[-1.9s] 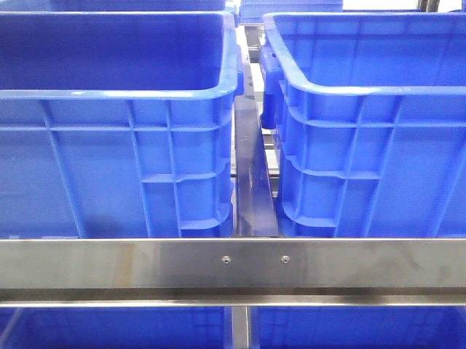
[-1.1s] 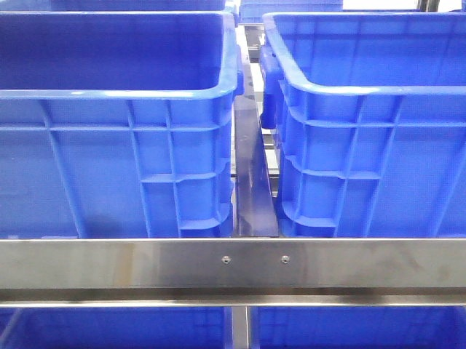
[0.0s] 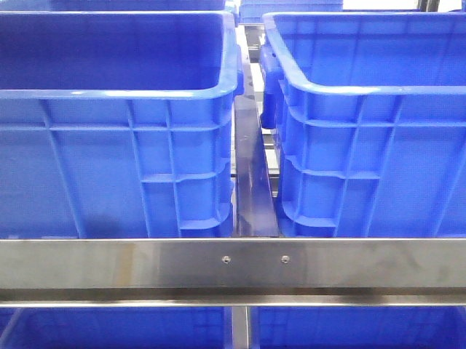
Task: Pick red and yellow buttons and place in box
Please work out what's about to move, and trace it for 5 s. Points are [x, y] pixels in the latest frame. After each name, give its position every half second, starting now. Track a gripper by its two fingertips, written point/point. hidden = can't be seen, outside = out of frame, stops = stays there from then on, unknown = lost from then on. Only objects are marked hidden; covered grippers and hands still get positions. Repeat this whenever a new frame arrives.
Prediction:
left gripper: outside outside [0, 15]/[42, 25] [57, 78]/[104, 80] [94, 108]/[141, 104] [102, 87]/[139, 83] [110, 66]/[137, 61] outside outside outside outside

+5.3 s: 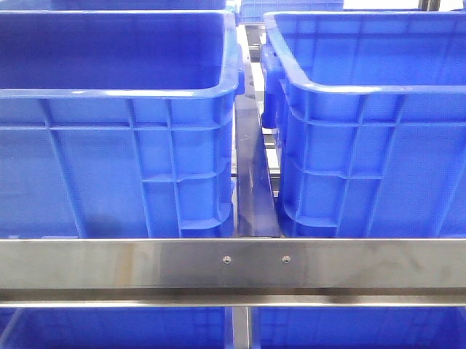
right gripper: outside outside outside outside outside outside outside outside [405, 34]/[427, 37] [383, 82]/[402, 84] [368, 89]/[394, 93]

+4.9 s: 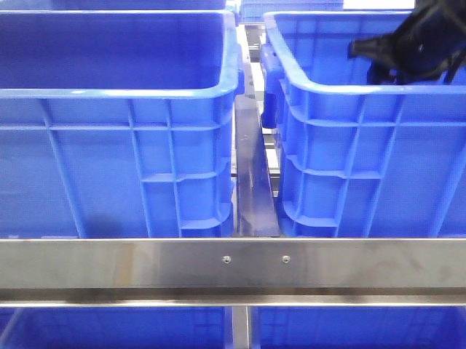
left gripper: outside outside outside outside outside outside outside outside [0, 113]/[18, 109] [0, 120]/[19, 117] [0, 134]/[22, 130]
right gripper: [369, 89]/[393, 92] [366, 68]/[402, 72] [366, 36]/[413, 40] outside outside outside outside outside outside outside outside

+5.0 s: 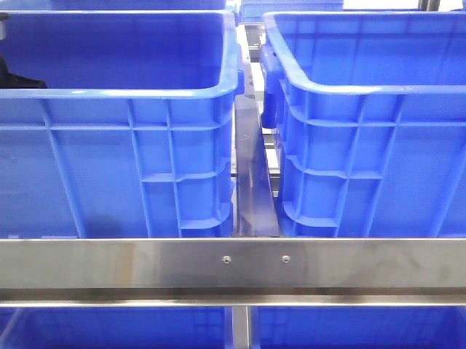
left gripper: [0, 135]/[22, 131] [0, 98]/[13, 93] outside outside outside outside outside outside outside outside outside

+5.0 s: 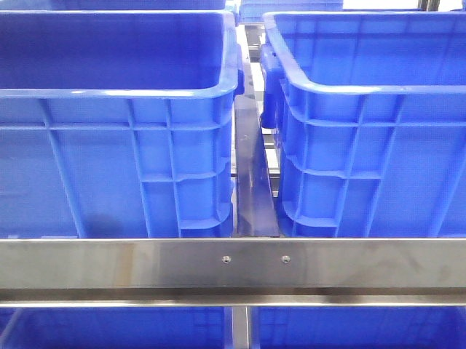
yellow push button: hidden hidden hidden [424, 1] [430, 19] [440, 49] [450, 79] [452, 85] stops

